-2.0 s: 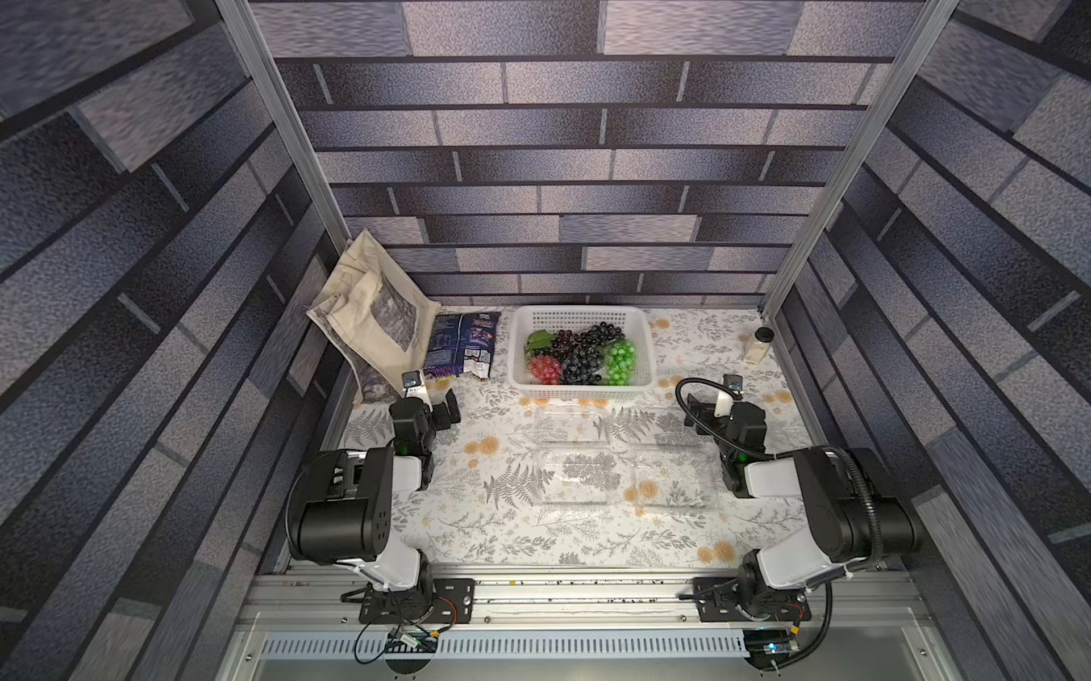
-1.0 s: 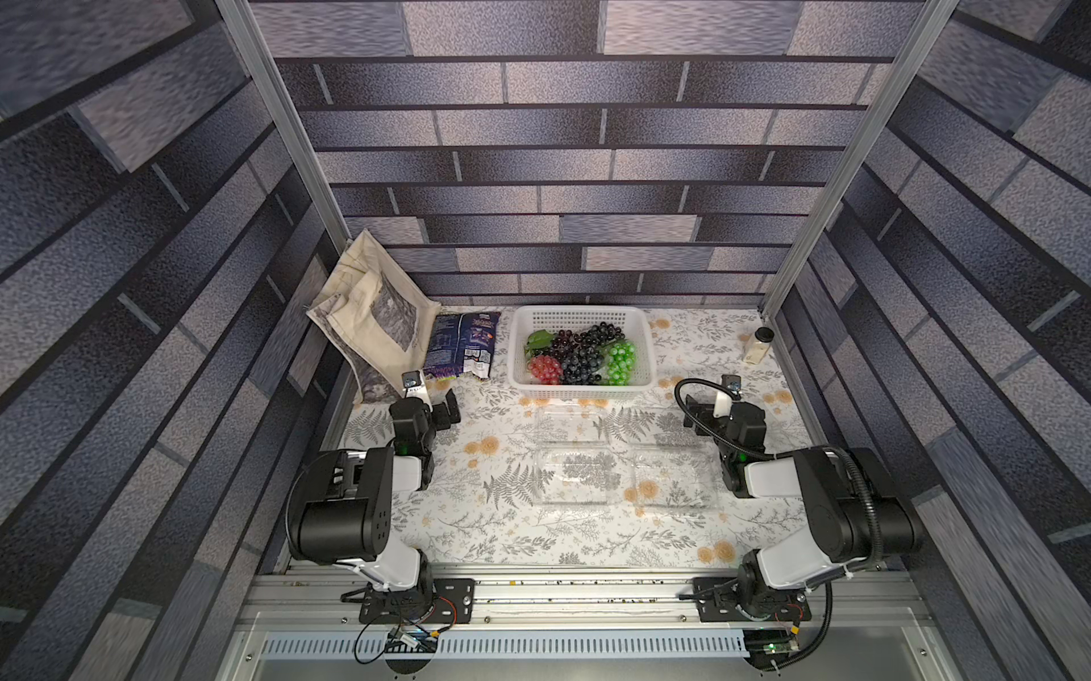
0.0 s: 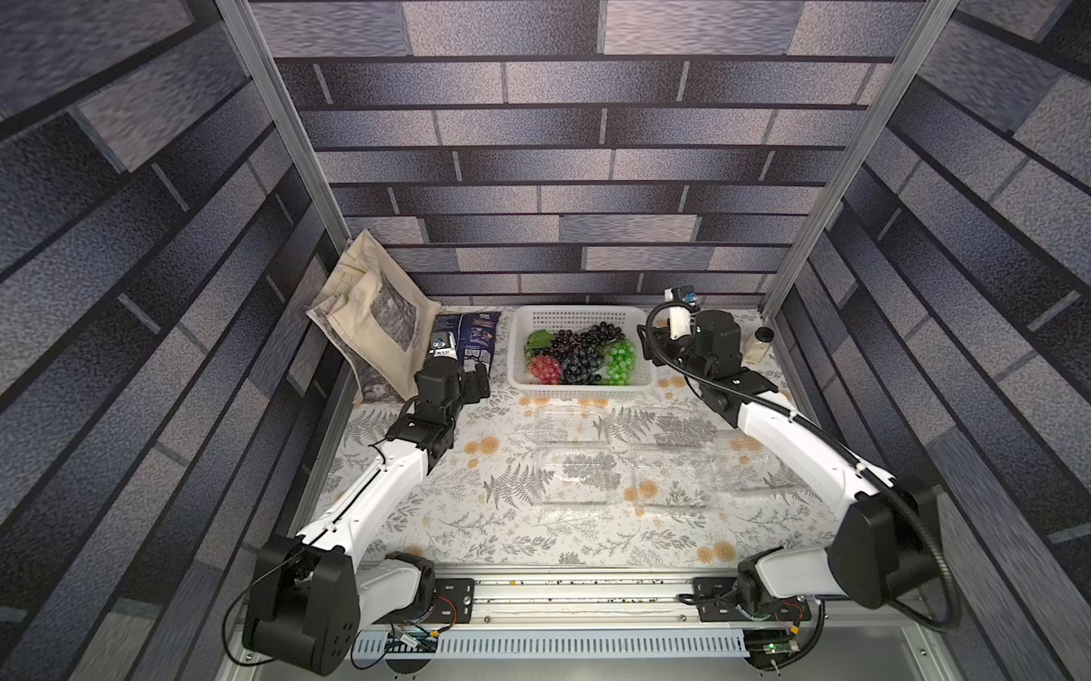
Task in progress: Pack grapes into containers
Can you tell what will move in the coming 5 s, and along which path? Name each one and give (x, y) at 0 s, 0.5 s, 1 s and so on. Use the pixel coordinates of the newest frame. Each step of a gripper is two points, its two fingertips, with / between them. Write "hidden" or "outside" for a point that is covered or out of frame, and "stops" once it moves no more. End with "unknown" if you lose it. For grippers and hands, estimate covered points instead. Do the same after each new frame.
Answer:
black grape bunch: (581, 364) (581, 364) (581, 364) (581, 364) (581, 364) (581, 364) (581, 364) (583, 362) (588, 351) (594, 335) (593, 363)
robot's left gripper: (439, 370)/(481, 365) (456, 376)/(496, 370) (464, 379)/(503, 373) (467, 381)/(505, 374) (466, 379)/(505, 371) (467, 379)/(505, 371) (467, 379)/(505, 371) (467, 379)/(505, 372) (466, 378)/(504, 371) (468, 377)/(506, 369) (472, 383)/(511, 377)
robot's right gripper: (641, 327)/(668, 321) (602, 333)/(623, 331) (596, 336)/(614, 335) (598, 353)/(615, 352) (588, 354)/(605, 352) (588, 361)/(602, 360) (590, 361)/(599, 360) (595, 354)/(595, 354) (599, 332)/(599, 332) (602, 315)/(602, 315) (601, 338)/(601, 338)

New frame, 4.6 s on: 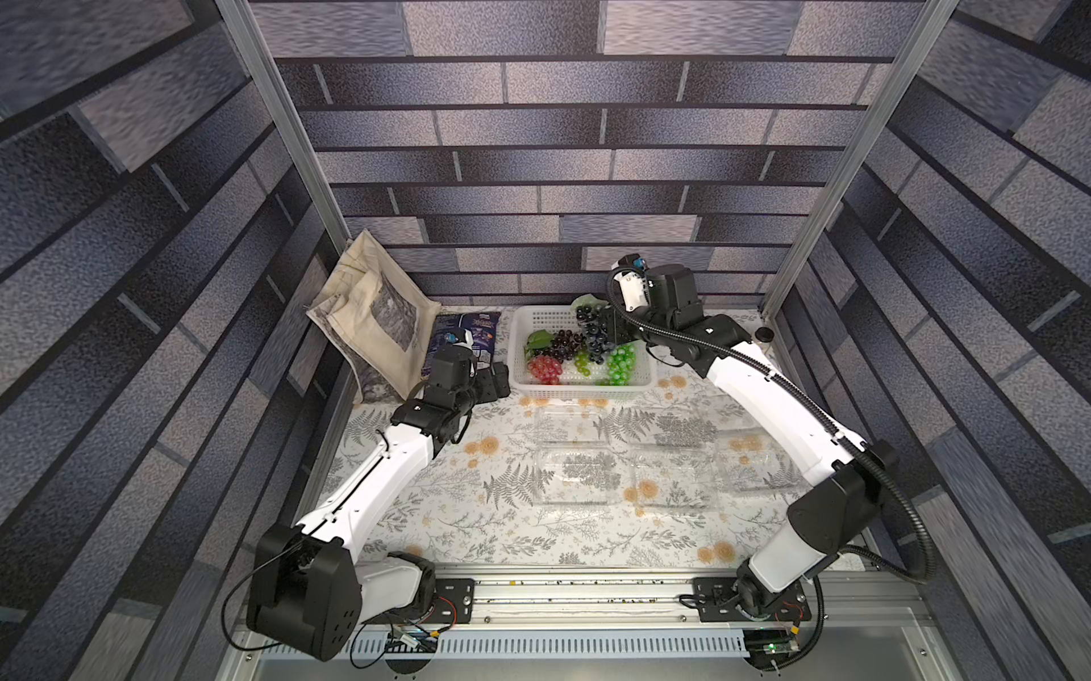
black grape bunch: (595, 332) (592, 371) (590, 409) (590, 437) (592, 452) (585, 468) (568, 480) stops
robot's left gripper: (469, 377)/(507, 370) (470, 386)/(510, 379) (456, 405)/(497, 396) (455, 411)/(496, 402) (453, 412)/(494, 403) (453, 416)/(494, 406) (453, 416)/(494, 407) (453, 416)/(494, 407) (457, 418)/(498, 409) (465, 415)/(505, 406) (464, 410)/(502, 399)
robot's right gripper: (602, 314)/(602, 314) (599, 353)/(599, 353) (593, 408)/(594, 408) (597, 426)/(597, 426) (603, 444)/(603, 444) (591, 457)/(591, 457) (568, 471)/(568, 471) (556, 478)/(564, 472) (552, 445)/(570, 432) (551, 358)/(572, 352) (547, 362)/(564, 360)

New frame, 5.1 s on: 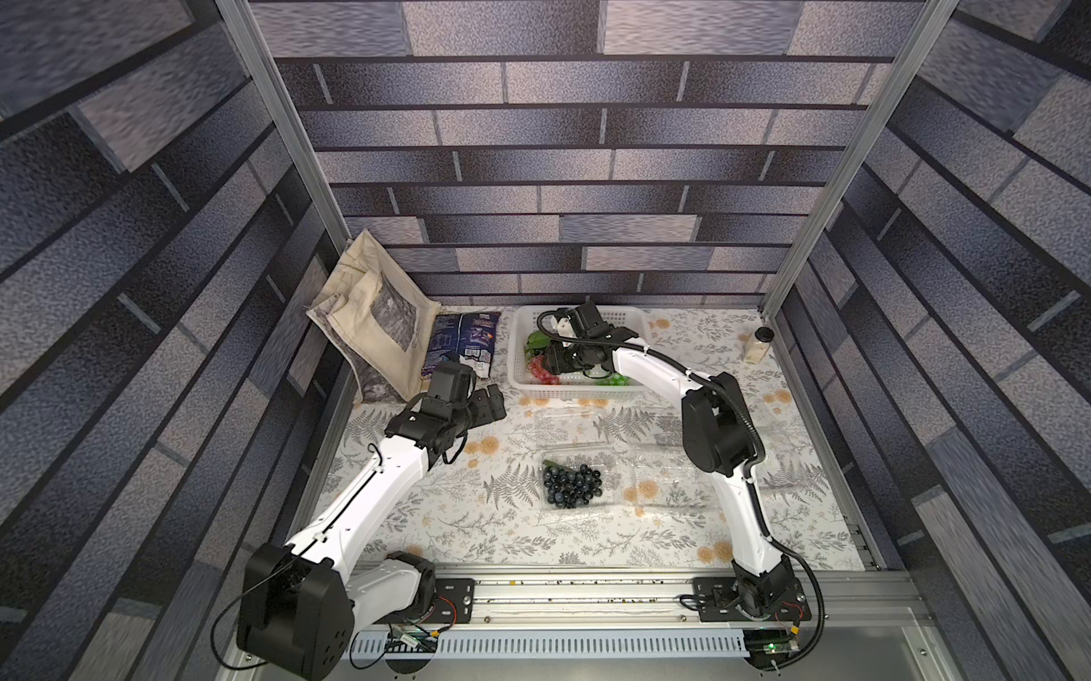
red grape bunch: (544, 368) (545, 368) (547, 369) (547, 369) (547, 369) (547, 369) (545, 369) (548, 355) (560, 347) (575, 375) (584, 425)
robot's left gripper: (464, 409)/(502, 398) (464, 409)/(502, 397) (464, 409)/(502, 397) (464, 409)/(502, 397) (465, 408)/(503, 396) (466, 407)/(503, 394) (466, 407)/(503, 395) (466, 407)/(503, 394) (467, 401)/(504, 389) (477, 403)/(515, 394) (484, 416)/(522, 409)
robot's right gripper: (544, 363)/(562, 360) (538, 358)/(554, 356) (542, 358)/(553, 357) (549, 357)/(549, 357) (549, 337)/(557, 336) (551, 366)/(567, 363) (555, 370)/(557, 370) (557, 355)/(557, 355) (564, 325)/(564, 325) (587, 352)/(588, 352) (593, 419)/(594, 419)

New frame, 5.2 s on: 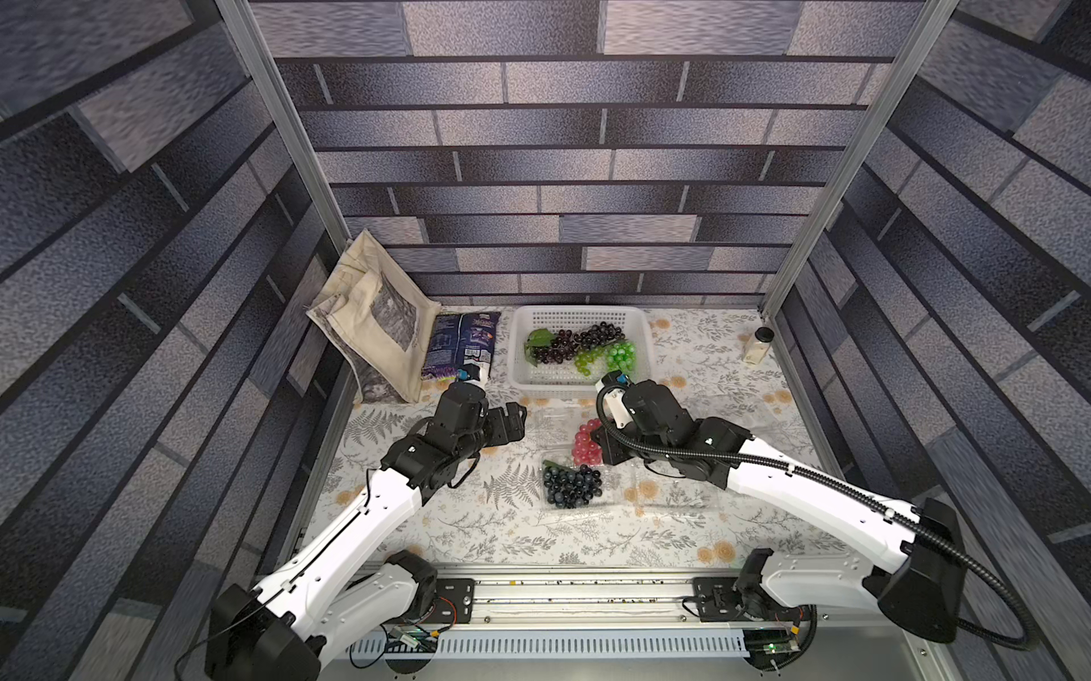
red grape bunch: (588, 444) (586, 466) (585, 470) stops
robot's left gripper: (487, 418)/(526, 412) (494, 422)/(533, 419) (496, 425)/(536, 422) (495, 425)/(535, 422) (497, 426)/(536, 423) (498, 426)/(538, 424) (498, 426)/(538, 424) (496, 439)/(536, 436) (500, 435)/(537, 428) (513, 427)/(548, 421) (528, 420)/(560, 415)
robot's right gripper: (592, 435)/(592, 435) (591, 460)/(591, 460) (593, 468)/(594, 468) (599, 479)/(609, 477) (599, 476)/(609, 473) (588, 492)/(595, 489) (577, 486)/(588, 482) (601, 453)/(623, 449) (597, 438)/(619, 439) (595, 432)/(616, 436) (588, 427)/(608, 431)

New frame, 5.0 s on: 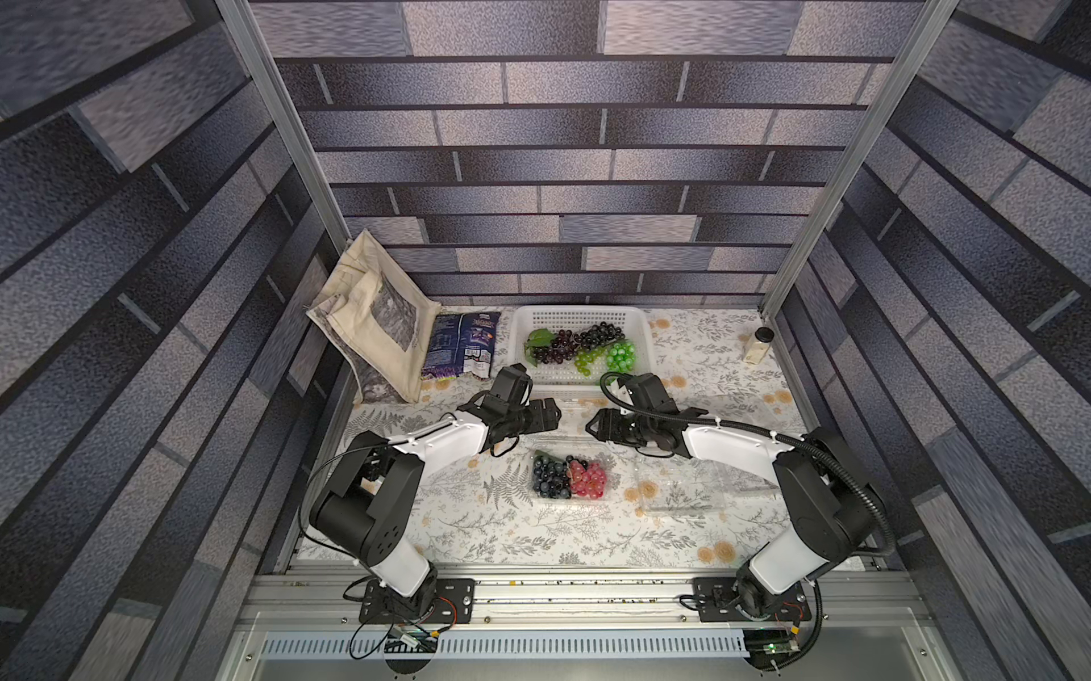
black grape bunch: (554, 475) (552, 477) (551, 480) (549, 482) (549, 482) (549, 484) (546, 485) (544, 487) (542, 490) (539, 495) (537, 499)
clear plastic clamshell container: (569, 451) (568, 451) (563, 451) (557, 453) (557, 453) (557, 453) (556, 455) (554, 456) (552, 459) stops
robot's left gripper: (528, 420)/(560, 415) (531, 421)/(562, 415) (512, 424)/(544, 416) (509, 438)/(540, 426) (509, 440)/(540, 427) (512, 441)/(544, 428) (511, 441)/(543, 428) (511, 435)/(542, 421) (507, 441)/(539, 428) stops
robot's right gripper: (588, 427)/(608, 431) (584, 425)/(603, 429) (578, 428)/(595, 432) (574, 435)/(592, 438) (572, 424)/(590, 425) (567, 424)/(584, 426) (565, 425)/(581, 426) (566, 427)/(580, 430) (562, 431)/(576, 433) stops

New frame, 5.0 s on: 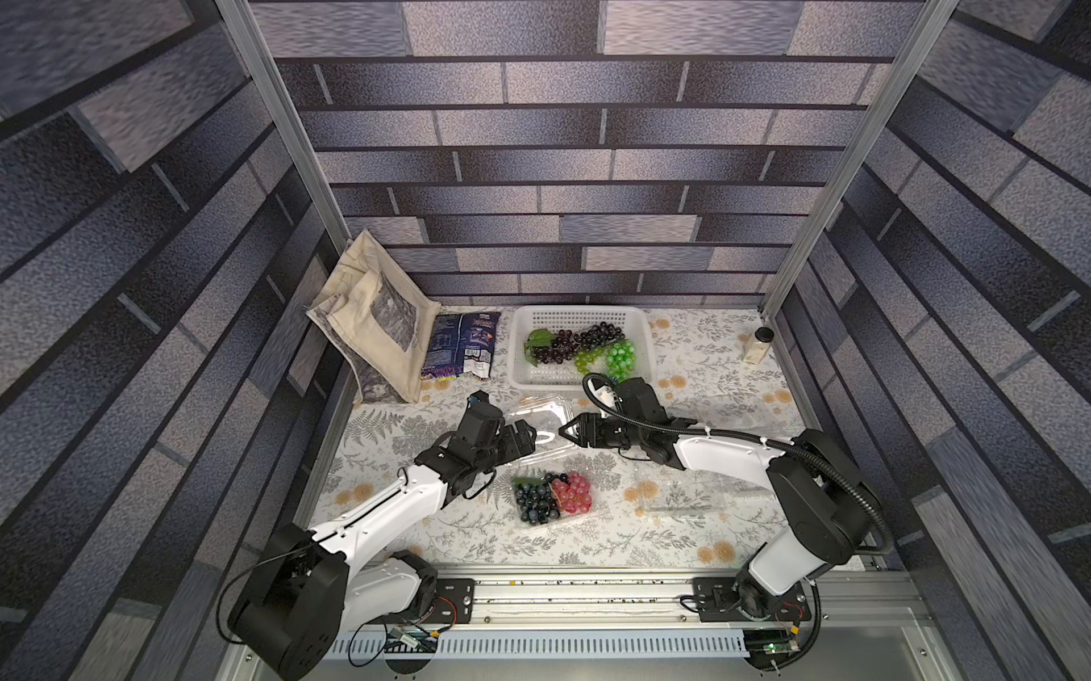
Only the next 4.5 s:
robot's left gripper: (503, 447)/(536, 433) (501, 449)/(534, 436) (505, 432)/(539, 420) (501, 416)/(535, 403) (480, 405)/(516, 391) (501, 422)/(539, 415) (514, 453)/(552, 452) (524, 478)/(562, 479) (522, 479)/(561, 478) (517, 471)/(555, 466)
robot's right gripper: (559, 432)/(573, 433) (555, 435)/(570, 436) (555, 426)/(570, 425) (558, 414)/(574, 413) (557, 414)/(572, 411) (563, 440)/(576, 436) (578, 478)/(592, 471) (590, 504)/(607, 499) (580, 514)/(597, 510) (564, 501)/(581, 497)

